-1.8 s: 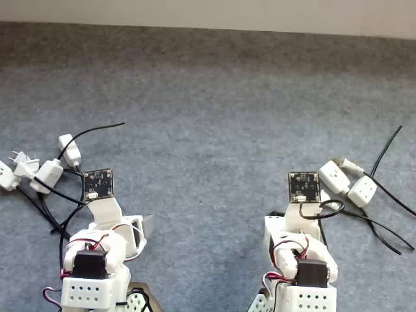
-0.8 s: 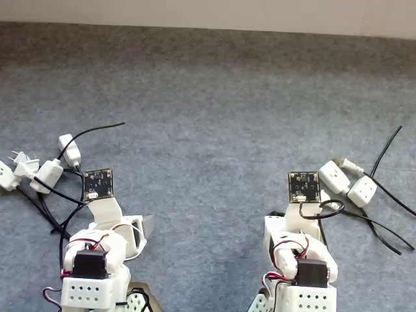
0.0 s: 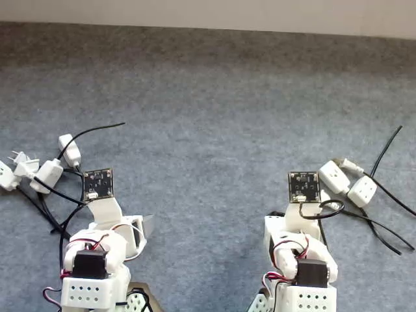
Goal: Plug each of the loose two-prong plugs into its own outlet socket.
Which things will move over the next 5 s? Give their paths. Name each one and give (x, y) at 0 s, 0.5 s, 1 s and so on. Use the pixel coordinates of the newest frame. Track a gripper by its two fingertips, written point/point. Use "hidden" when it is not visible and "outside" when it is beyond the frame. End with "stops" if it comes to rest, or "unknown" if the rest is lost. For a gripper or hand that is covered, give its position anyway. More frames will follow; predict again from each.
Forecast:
white outlet socket with black cord: (363, 191) (363, 191) (363, 191) hidden hidden (363, 191) (363, 191) (363, 191) (361, 191) (366, 179) (326, 173)
right gripper: (281, 213)/(286, 221) (281, 213)/(286, 221) (272, 213)/(277, 221) (335, 169)/(326, 169) (361, 181)/(345, 171) (376, 190)/(356, 174) (375, 194)/(354, 177) (373, 198)/(352, 181) (370, 198)/(352, 183) (375, 185)/(357, 173) (335, 177)/(316, 168)

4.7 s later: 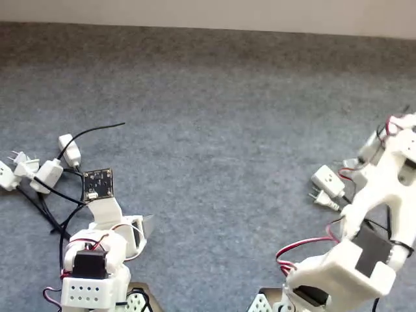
white outlet socket with black cord: (369, 172) (297, 174) (224, 176) (207, 175) stops
white two-prong plug with black cord: (353, 164) (347, 161) (342, 159) hidden hidden hidden hidden hidden hidden (341, 159) (341, 159)
left gripper: (121, 218)/(153, 215) (121, 218)/(153, 215) (121, 218)/(153, 215) (121, 218)/(153, 215) (121, 218)/(153, 215) (121, 218)/(153, 215) (121, 218)/(153, 215) (121, 218)/(153, 215) (123, 197)/(156, 195) (125, 176)/(159, 175) (96, 154)/(132, 150)
right gripper: (378, 177)/(360, 165) (307, 177)/(287, 170) (235, 176)/(213, 174) (230, 151)/(202, 149) (246, 110)/(213, 107) (263, 68)/(224, 65) (357, 108)/(297, 79) (361, 153)/(330, 136) (356, 169)/(328, 156) (350, 185)/(326, 175) (348, 191)/(324, 181)

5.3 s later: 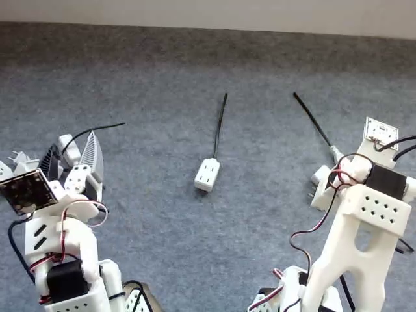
left gripper: (55, 144)/(92, 131) (32, 121)/(75, 105) (42, 138)/(77, 123) (43, 159)/(74, 143) (45, 163)/(75, 146) (44, 177)/(71, 159) (42, 180)/(69, 162) (27, 178)/(52, 161) (19, 179)/(42, 162) (18, 178)/(39, 162) (18, 178)/(36, 164)

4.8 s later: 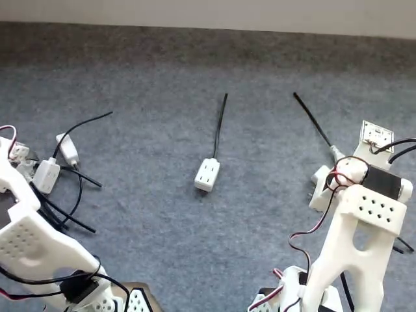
white two-prong plug with black cord: (23, 173) hidden hidden hidden hidden hidden hidden (163, 163) (201, 142) stops
white outlet socket with curved black cord: (46, 176) (46, 176) (47, 177) (52, 180) stops
left gripper: (17, 178)/(38, 162) (19, 179)/(34, 167) (22, 180)/(32, 171) (25, 181)/(34, 174) (34, 162)/(44, 156) (49, 143)/(59, 138) (89, 148)/(99, 147) (153, 162)/(164, 166) (193, 144)/(206, 150) (196, 146)/(209, 153) (196, 145)/(209, 153)
right gripper: (344, 194)/(320, 185) (344, 194)/(320, 185) (344, 194)/(320, 185) (344, 194)/(320, 185) (344, 194)/(320, 185) (344, 194)/(320, 185) (343, 193)/(319, 184) (336, 192)/(312, 184) (328, 183)/(303, 180) (327, 155)/(301, 164) (212, 153)/(221, 198)

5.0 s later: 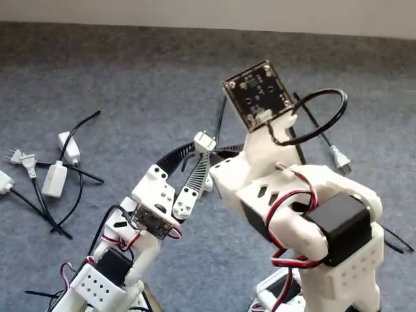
white two-prong plug with black cord: (203, 143) (208, 143) (212, 143) (216, 143) (208, 140) (193, 134) hidden hidden hidden hidden hidden
left gripper: (196, 145)/(209, 153) (200, 147)/(211, 155) (204, 150)/(213, 157) (207, 151)/(215, 159) (202, 146)/(210, 152) (185, 139)/(195, 142) (173, 136)/(184, 138) (167, 136)/(177, 138) (166, 142)/(176, 144) (174, 153)/(183, 155) (183, 161)/(192, 164)
right gripper: (212, 153)/(221, 198) (212, 148)/(219, 185) (213, 143)/(216, 173) (215, 140)/(216, 161) (229, 133)/(231, 151) (281, 125)/(282, 144) (313, 142)/(309, 157) (317, 172)/(308, 180) (316, 193)/(304, 199) (309, 198)/(299, 207) (309, 198)/(299, 207)

